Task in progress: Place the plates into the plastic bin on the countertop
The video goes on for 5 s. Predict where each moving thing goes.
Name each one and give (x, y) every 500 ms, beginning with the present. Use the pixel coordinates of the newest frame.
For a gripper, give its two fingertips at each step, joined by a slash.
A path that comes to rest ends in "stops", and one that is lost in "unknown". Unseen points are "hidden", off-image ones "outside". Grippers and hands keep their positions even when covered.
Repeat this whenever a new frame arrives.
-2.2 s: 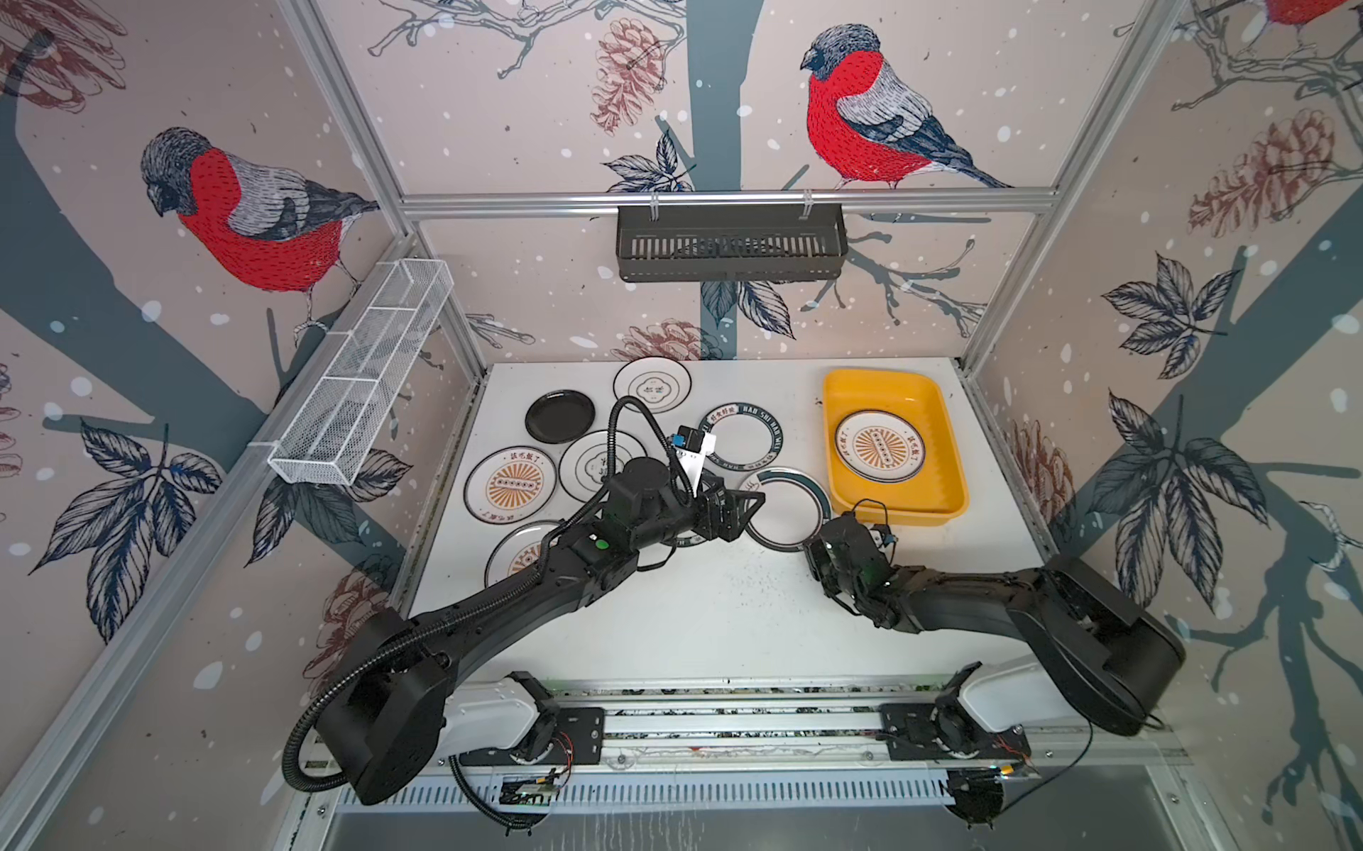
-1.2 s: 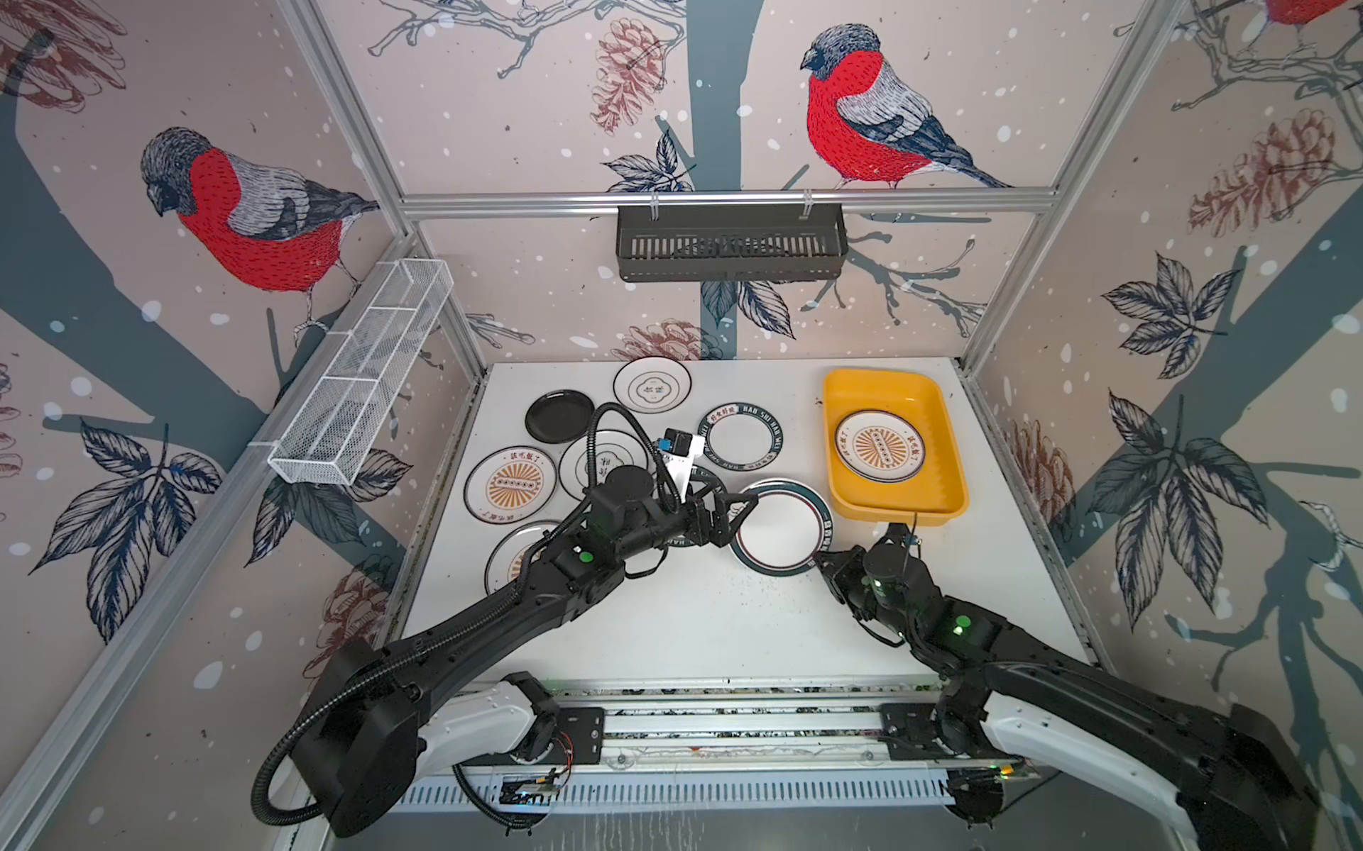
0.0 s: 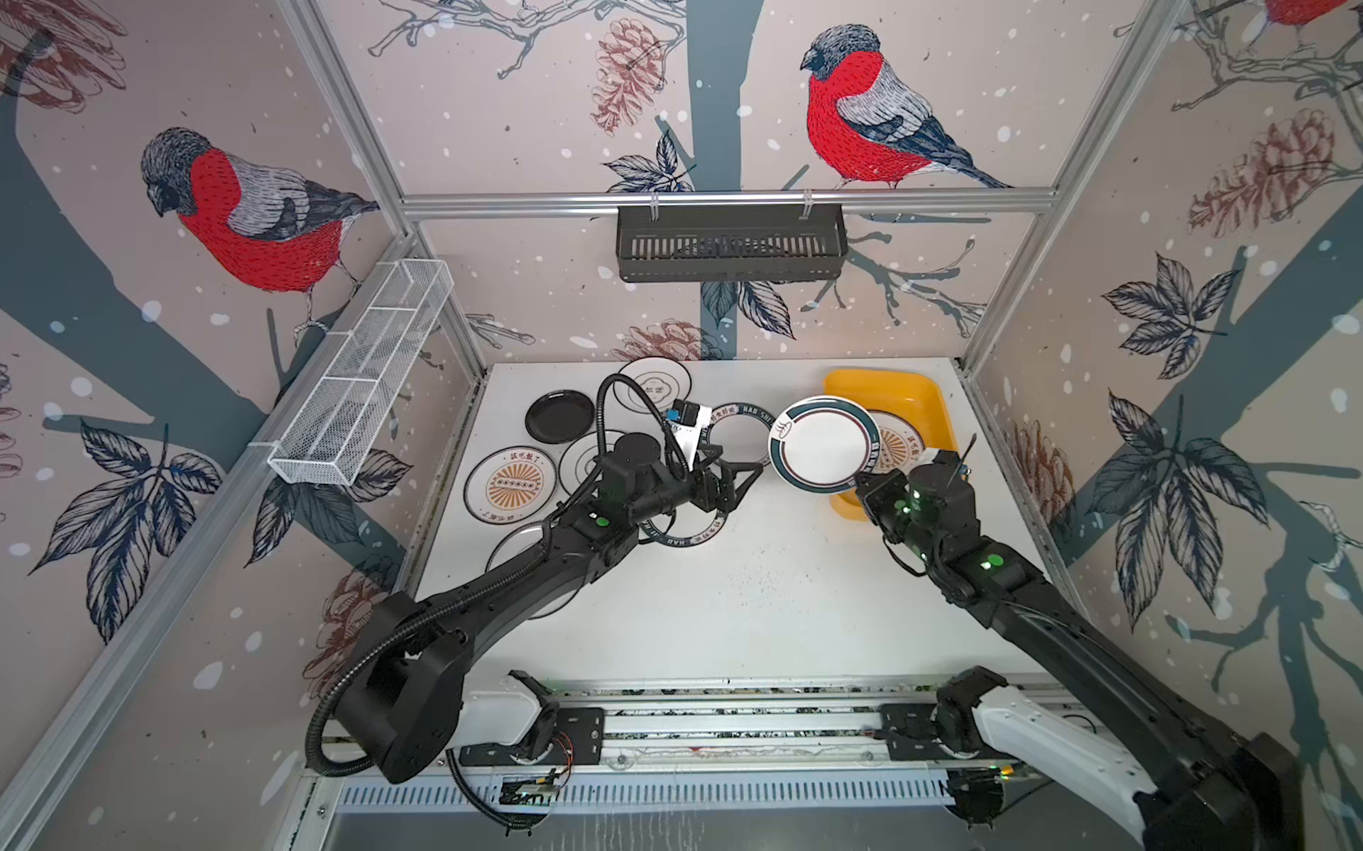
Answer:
white plate with green and red rim: (824, 443) (835, 438) (866, 438) (896, 438) (902, 439) (894, 441) (887, 442) stops
robot's left gripper: (723, 449)/(761, 467) (750, 434)/(784, 453) (782, 429)/(815, 451) (791, 429)/(823, 450) (799, 430)/(832, 448) (800, 427)/(832, 446) (793, 427)/(826, 445) (783, 424)/(817, 442) (780, 425)/(814, 442) (777, 429)/(812, 446) (759, 435)/(796, 453)
robot's right gripper: (855, 474)/(855, 475) (866, 466)/(866, 467) (891, 468)/(891, 469) (923, 469)/(924, 470) (928, 462)/(928, 463) (921, 461)/(922, 462) (913, 458)/(913, 460) (906, 460)/(906, 462) (905, 460)/(906, 465) (902, 448)/(907, 473) (896, 429)/(910, 468)

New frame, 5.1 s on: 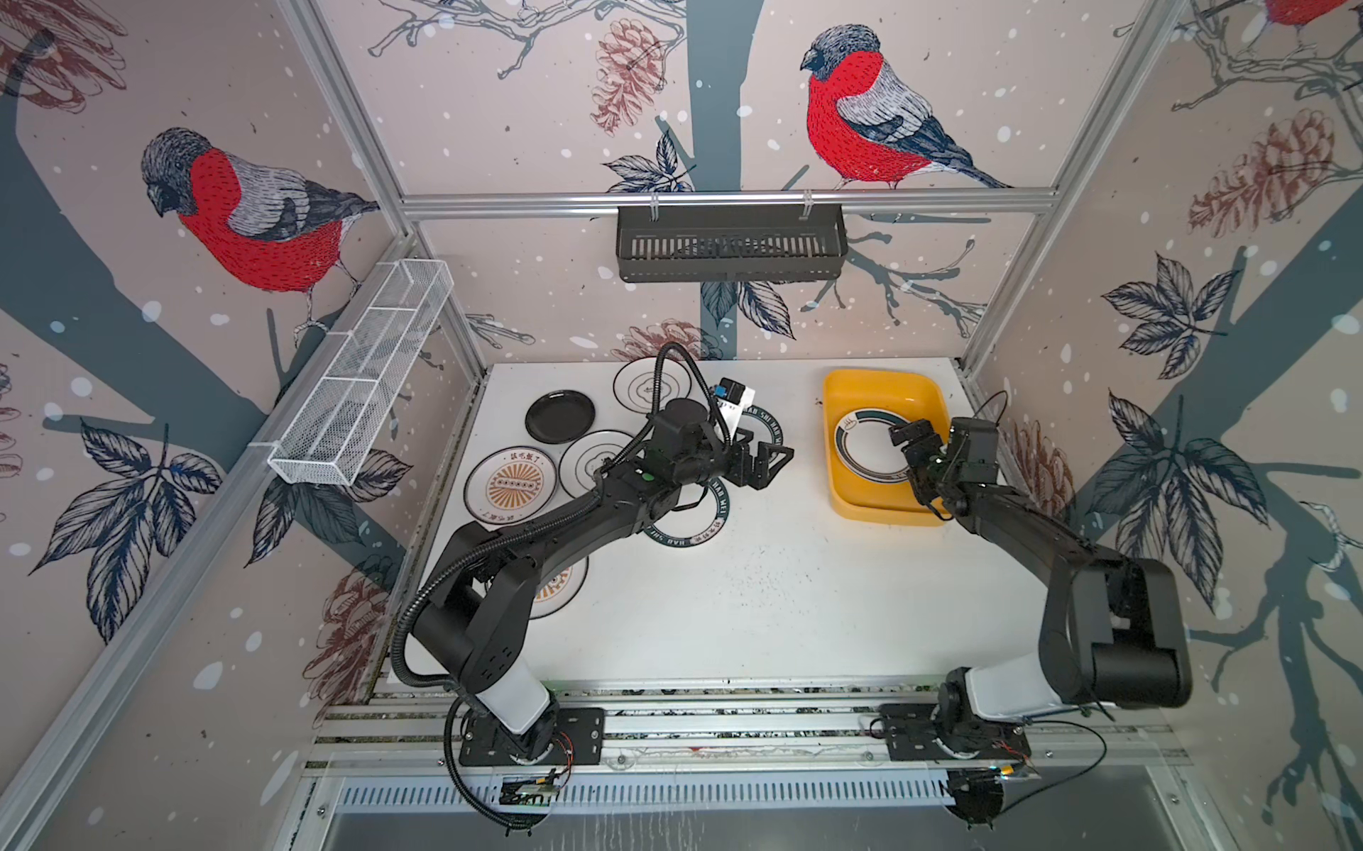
robot's left gripper: (754, 435)/(791, 453) (696, 449)/(739, 459) (663, 481)/(707, 487) (655, 504)/(699, 508) (653, 512)/(695, 515) (654, 515)/(696, 518) (648, 517)/(692, 516) (650, 496)/(694, 496) stops
robot's right gripper: (895, 426)/(910, 466) (835, 421)/(864, 452) (758, 440)/(794, 464) (721, 450)/(762, 467) (713, 447)/(754, 462) (714, 467)/(756, 480) (700, 484)/(738, 497) (702, 510)/(734, 521) (706, 512)/(724, 524) (719, 518)/(723, 522) (719, 513)/(720, 514)

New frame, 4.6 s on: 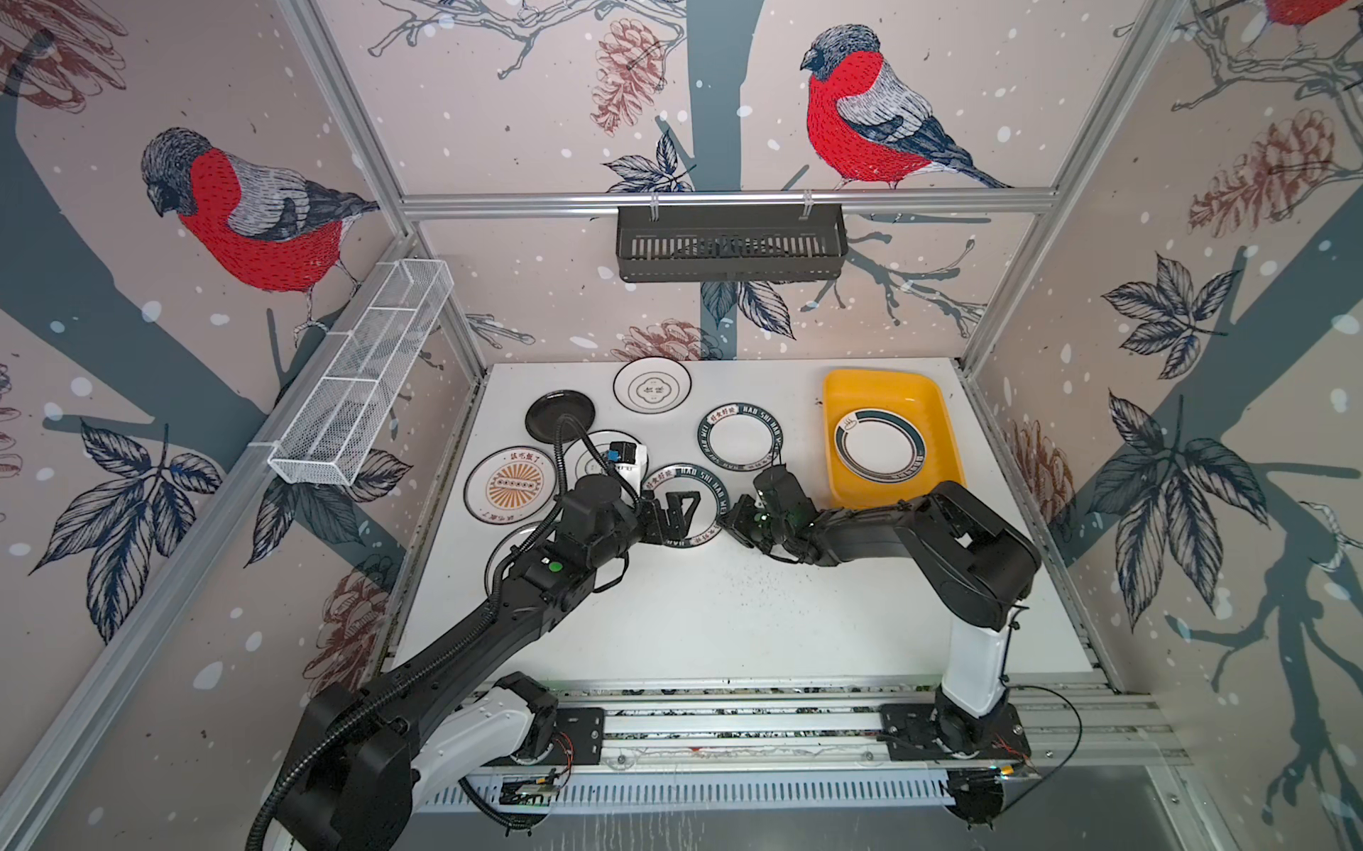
plate with green lettered rim: (684, 504) (688, 504) (715, 495) (743, 482) (771, 465) (805, 449) (848, 433) (882, 440) stops
robot's left gripper: (654, 493)/(697, 495) (654, 492)/(698, 494) (656, 485)/(703, 483) (648, 473)/(698, 473) (662, 449)/(712, 452) (689, 436)/(735, 440) (736, 427)/(773, 442) (780, 425)/(811, 445) (795, 436)/(823, 453) stops
robot's right gripper: (719, 518)/(722, 521) (723, 512)/(723, 512) (750, 499)/(750, 499) (785, 495)/(786, 496) (809, 480)/(809, 480) (851, 456)/(852, 456) (885, 450)/(885, 451) (917, 463)/(917, 464) stops

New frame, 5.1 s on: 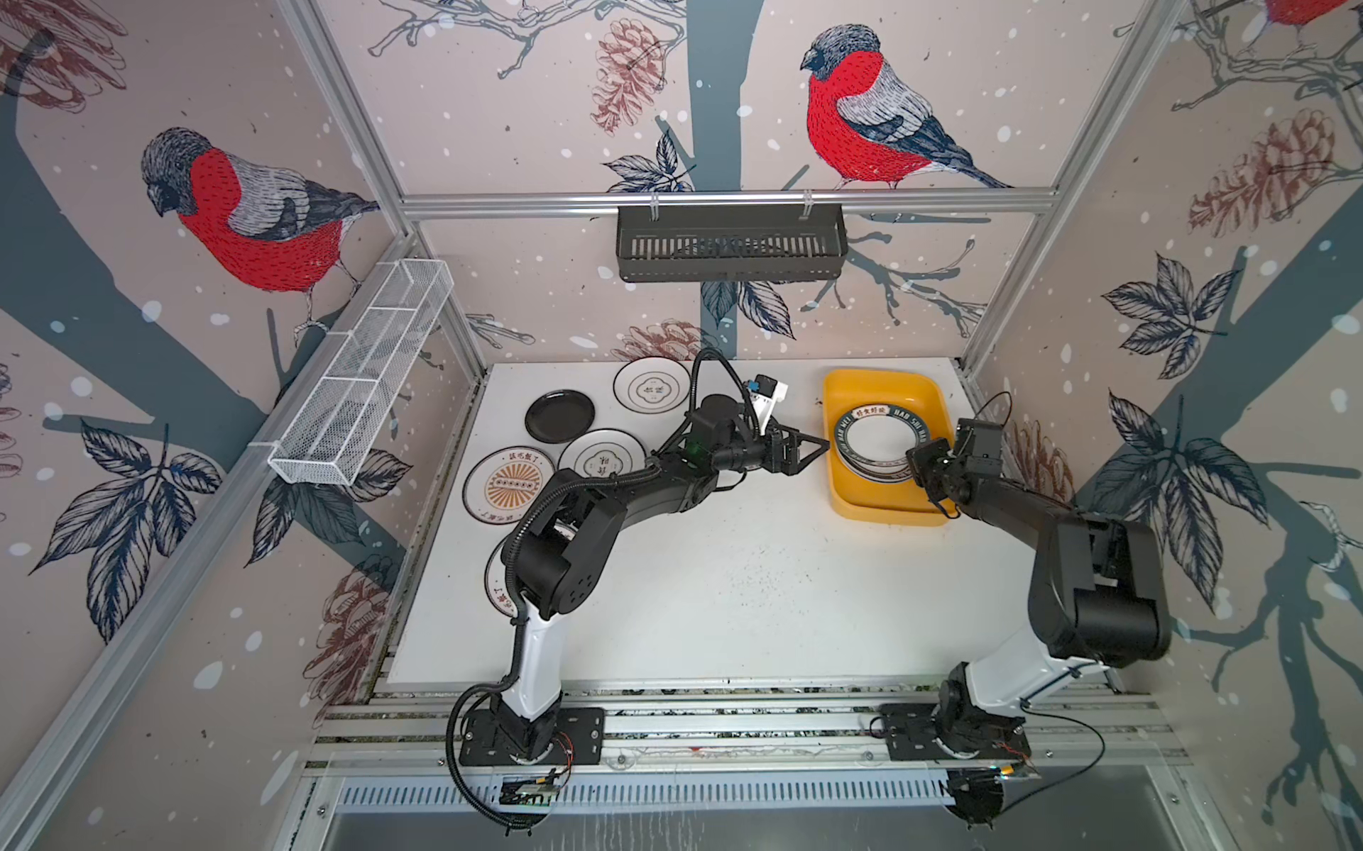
robot's left gripper: (800, 433)/(828, 445) (787, 424)/(816, 437) (768, 423)/(802, 438) (738, 429)/(776, 446) (690, 442)/(733, 456) (653, 461)/(699, 468) (629, 468)/(674, 464) (627, 463)/(672, 460) (658, 468)/(697, 470) stops
robot's right gripper: (913, 454)/(913, 455) (908, 455)/(911, 465) (909, 442)/(917, 468) (901, 415)/(919, 454) (821, 412)/(849, 444) (749, 431)/(776, 461) (745, 449)/(766, 482) (746, 447)/(759, 474) (755, 463)/(758, 471) (760, 463)/(760, 464) (760, 456)/(760, 457)

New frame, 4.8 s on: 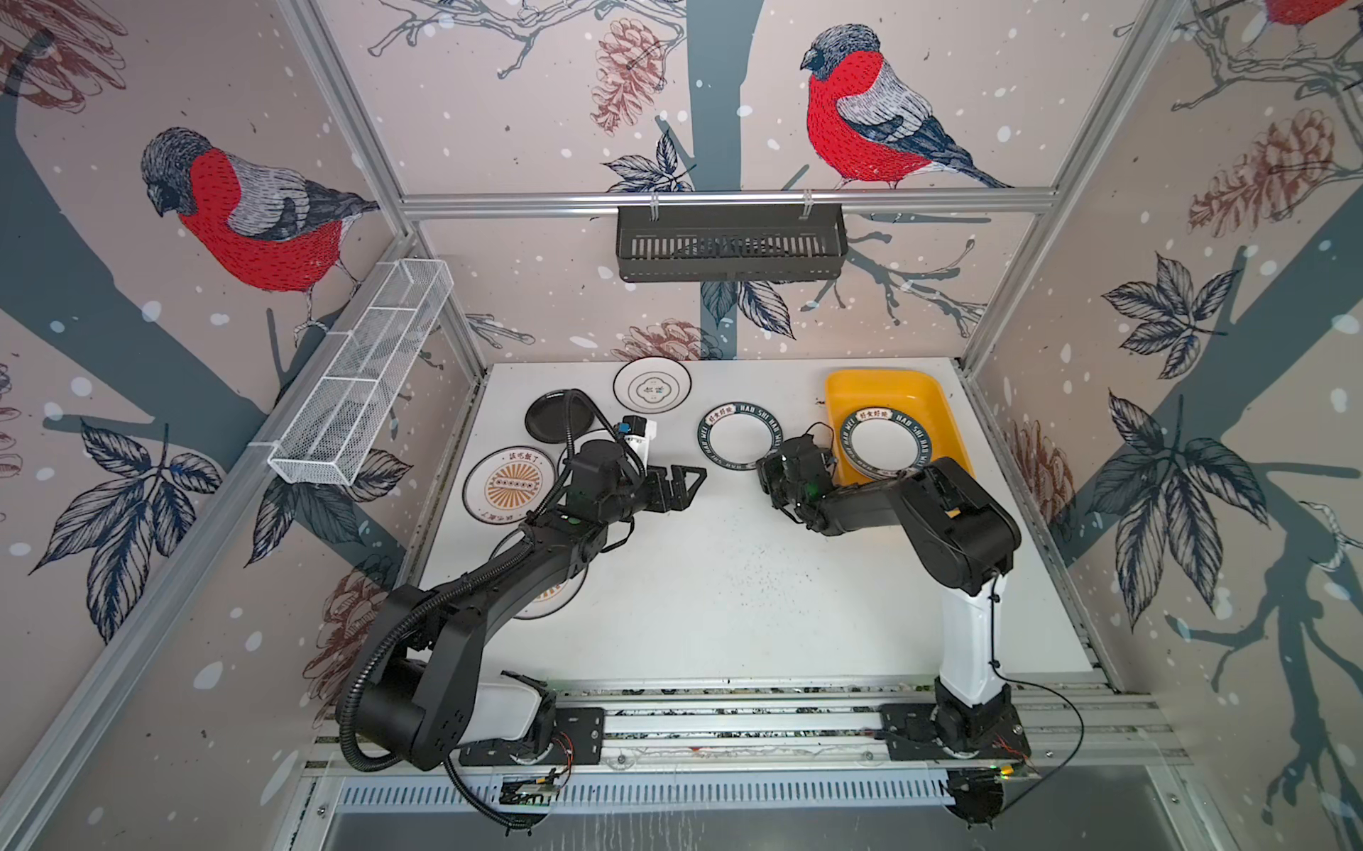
plate with green lettered rim: (739, 434) (737, 428) (751, 431) (802, 438) (861, 451) (887, 455) (893, 446) stops
robot's left gripper: (667, 471)/(704, 473) (665, 467)/(702, 470) (689, 473)/(725, 481) (715, 479)/(749, 490) (782, 478)/(818, 499) (803, 468)/(839, 491) (817, 454)/(854, 480) (809, 445)/(845, 466) (803, 437)/(838, 454) (797, 432)/(832, 447) (792, 430)/(827, 443)
robot's right gripper: (760, 461)/(761, 462) (760, 451)/(761, 452) (773, 453)/(773, 453) (830, 472)/(830, 473) (886, 489)/(887, 490) (920, 489)/(920, 490) (920, 475)/(921, 476) (917, 463)/(918, 464) stops

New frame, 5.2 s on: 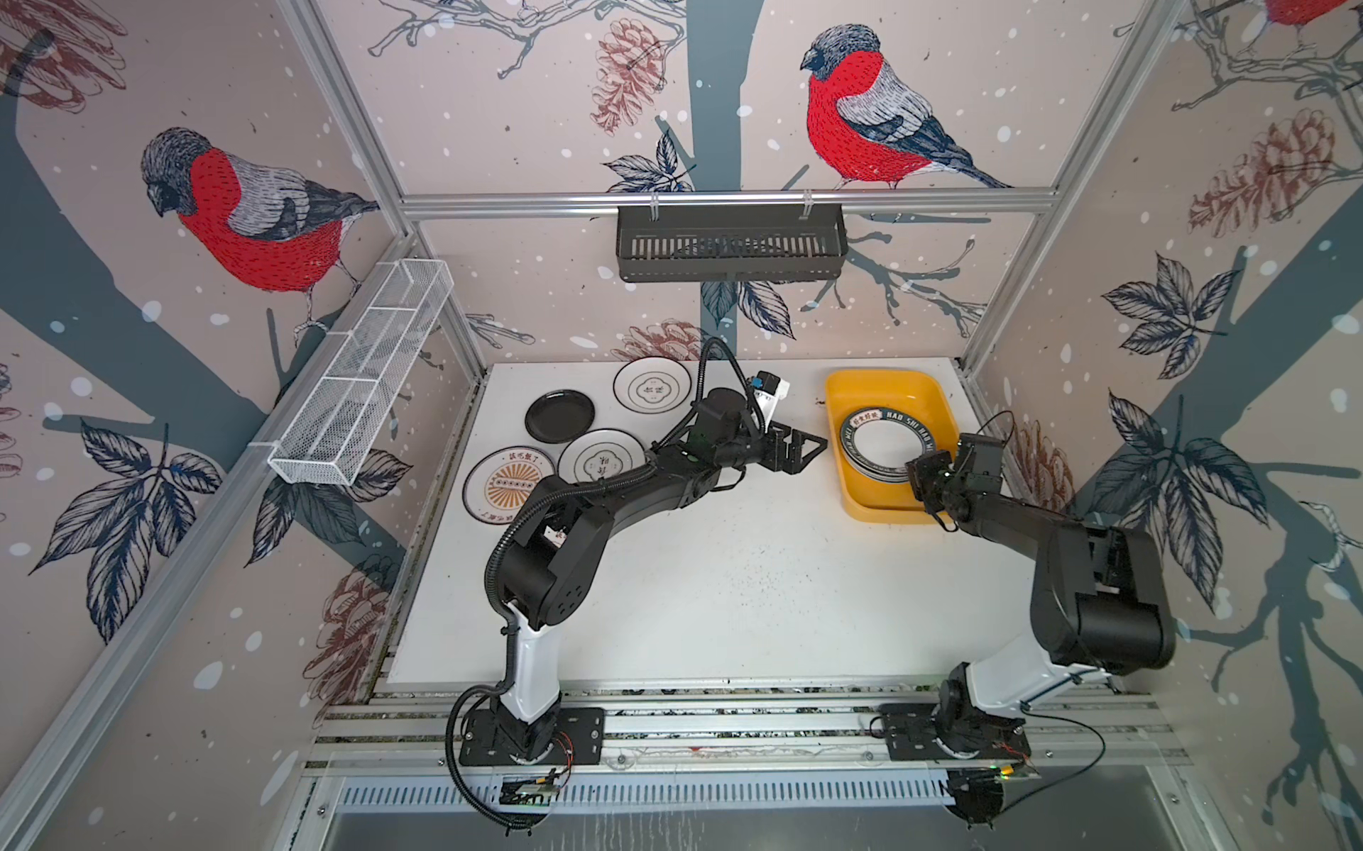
plate with orange sunburst pattern: (537, 568) (537, 568) (537, 568) (537, 568) (537, 568) (537, 568) (537, 568) (537, 568) (547, 561) (577, 548) (585, 545)
robot's left gripper: (792, 430)/(826, 444) (783, 433)/(817, 445) (776, 434)/(811, 446) (744, 444)/(782, 452) (670, 457)/(711, 452) (563, 503)/(605, 477) (490, 554)/(527, 512) (464, 595)/(491, 544) (491, 583)/(515, 536) (532, 550)/(557, 513) (534, 547)/(558, 510)
robot's right gripper: (911, 460)/(913, 468) (912, 452)/(917, 473) (917, 431)/(928, 467) (882, 412)/(904, 447) (807, 425)/(835, 450) (714, 459)/(746, 471) (636, 504)/(665, 505) (606, 522)/(634, 521) (599, 527)/(627, 528) (605, 528)/(626, 530) (627, 533)/(634, 534)

